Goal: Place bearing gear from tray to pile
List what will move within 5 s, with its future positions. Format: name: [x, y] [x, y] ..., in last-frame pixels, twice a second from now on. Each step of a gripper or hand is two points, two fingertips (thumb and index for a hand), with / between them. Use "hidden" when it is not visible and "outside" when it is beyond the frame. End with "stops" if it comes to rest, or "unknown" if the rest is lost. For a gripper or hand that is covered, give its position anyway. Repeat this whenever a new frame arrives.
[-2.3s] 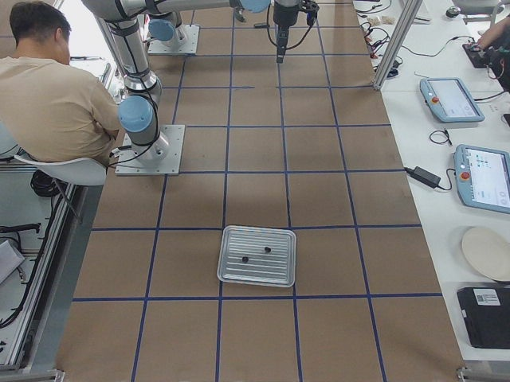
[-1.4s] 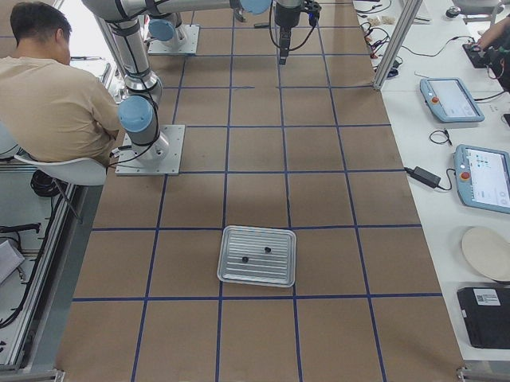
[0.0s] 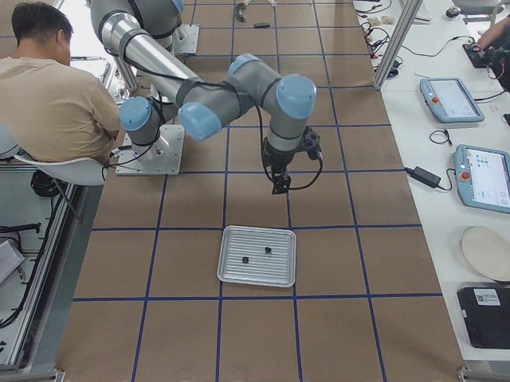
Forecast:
small black bearing gear: [245, 259] [245, 259] [245, 259] [245, 259] [245, 259] [245, 259] [250, 216] [256, 160] [261, 107] hidden hidden
robot's right gripper: [265, 183]/[274, 209] [253, 237]/[264, 262] [246, 242]/[256, 264] [245, 246]/[254, 265] [242, 249]/[250, 266] [242, 257]/[245, 262] [245, 239]/[248, 245] [251, 170]/[253, 176] [262, 103]/[261, 108] [271, 67]/[270, 71] [276, 58]/[274, 62]

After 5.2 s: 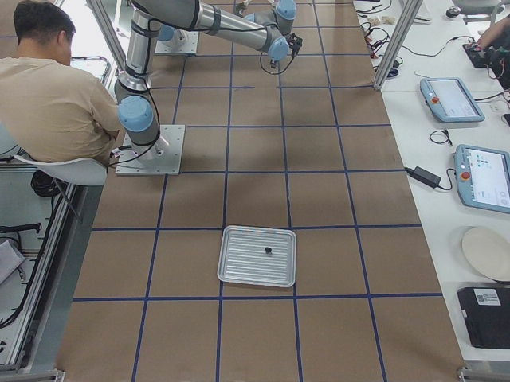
small black bearing gear: hidden hidden [275, 78] hidden hidden hidden hidden [272, 72] [275, 57] [278, 42] [272, 27]
hand on the left: outside outside [72, 51]/[76, 45] [52, 39]/[54, 32] [15, 16]/[12, 6] [32, 24]/[38, 19] [57, 37]/[73, 37] [72, 44]/[93, 49] outside outside outside
robot's left gripper: outside outside outside/[275, 1] [276, 30]/[275, 41] [269, 56]/[269, 67] [271, 65]/[270, 76] [271, 68]/[270, 79] [272, 73]/[272, 77] [277, 62]/[277, 65] [277, 29]/[277, 32] [270, 9]/[269, 12]
robot's right gripper: [274, 64]/[273, 67] [274, 62]/[271, 72] [278, 59]/[274, 74] [276, 91]/[279, 108] [267, 166]/[273, 188] [262, 233]/[270, 258] [264, 242]/[270, 265] [265, 245]/[269, 263] [267, 253]/[267, 253] [269, 234]/[269, 234] [271, 232]/[271, 232]

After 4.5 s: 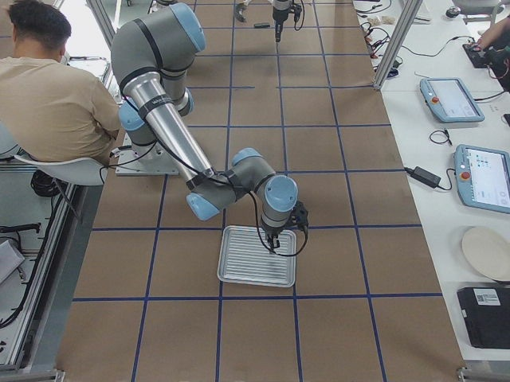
small black bearing gear: [278, 41] [271, 26] [265, 11] [264, 14] [264, 16] [265, 16] [265, 16] hidden hidden hidden hidden
small black bearing gear: [271, 251] [271, 251] [271, 251] [271, 251] [271, 251] [272, 253] [273, 240] [273, 178] [274, 116] [274, 84] hidden
robot's left gripper: [277, 27]/[276, 30] [269, 9]/[268, 11] [265, 12]/[264, 14] [265, 12]/[263, 16] [265, 12]/[262, 17] [265, 11]/[263, 16] [269, 7]/[267, 14] [272, 10]/[270, 18] [272, 18]/[272, 27] [271, 23]/[272, 33] [272, 22]/[273, 32]
robot's right gripper: [269, 233]/[269, 233] [271, 232]/[271, 232] [273, 237]/[275, 244] [273, 241]/[277, 254] [270, 244]/[274, 255] [267, 249]/[270, 255] [267, 248]/[269, 251] [267, 199]/[268, 203] [271, 117]/[270, 120] [277, 66]/[276, 68] [277, 60]/[276, 63]

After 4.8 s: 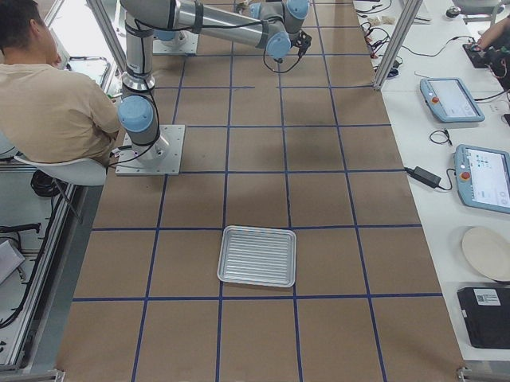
hand on the left: outside outside outside outside outside outside outside [107, 91]/[112, 87] [72, 76]/[74, 69] [32, 58]/[30, 49] [9, 47]/[6, 37]
robot's left gripper: [272, 23]/[273, 32] [272, 24]/[273, 33] [272, 28]/[273, 37] [276, 46]/[276, 56] [283, 66]/[279, 76] [281, 75]/[276, 84] [279, 79]/[277, 85] [278, 81]/[277, 83] [280, 61]/[280, 63] [279, 24]/[278, 25] [274, 9]/[274, 10]
robot's right gripper: [278, 59]/[277, 61] [282, 54]/[279, 63] [298, 47]/[292, 65] [291, 56]/[287, 72] [289, 53]/[287, 69] [294, 52]/[293, 68] [299, 50]/[299, 66] stops

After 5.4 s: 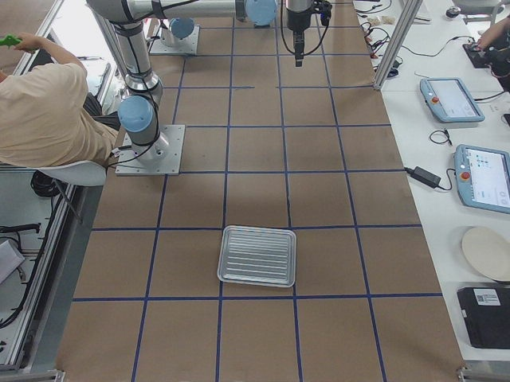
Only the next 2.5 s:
hand on the left: [14, 47]/[11, 37] [16, 52]/[15, 42] [18, 56]/[18, 47] [20, 61]/[21, 52] [22, 63]/[25, 55] [25, 65]/[28, 57]
robot's left gripper: [273, 13]/[272, 15] [270, 15]/[268, 18] [276, 3]/[273, 11] outside/[282, 0] outside outside

